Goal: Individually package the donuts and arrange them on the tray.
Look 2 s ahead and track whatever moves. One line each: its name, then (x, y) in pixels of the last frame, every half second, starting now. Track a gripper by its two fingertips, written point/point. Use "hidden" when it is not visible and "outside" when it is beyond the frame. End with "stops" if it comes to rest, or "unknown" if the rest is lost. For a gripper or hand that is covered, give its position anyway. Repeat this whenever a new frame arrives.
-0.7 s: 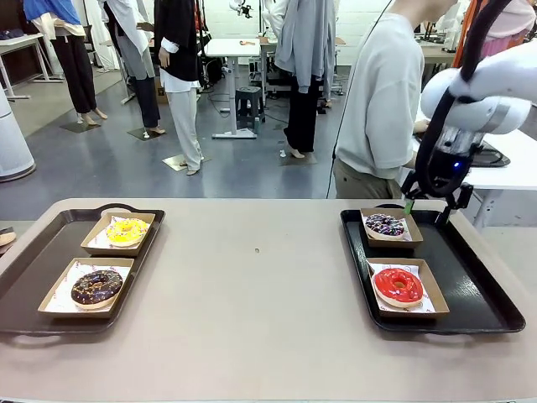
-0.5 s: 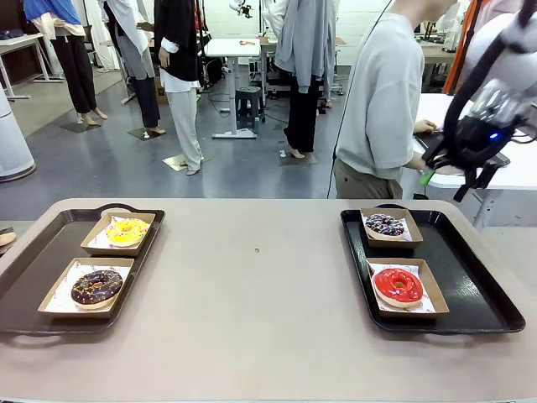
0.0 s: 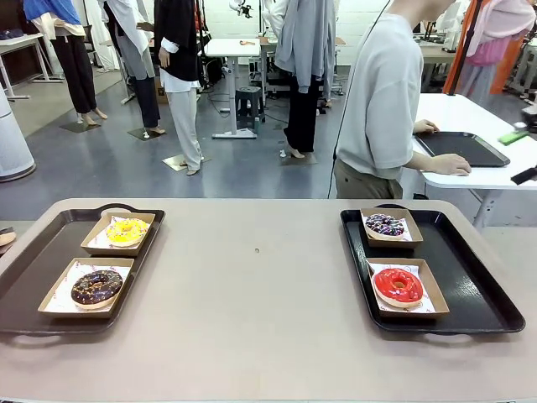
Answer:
robot's right gripper: (507, 180)/(493, 145) outside outside stops

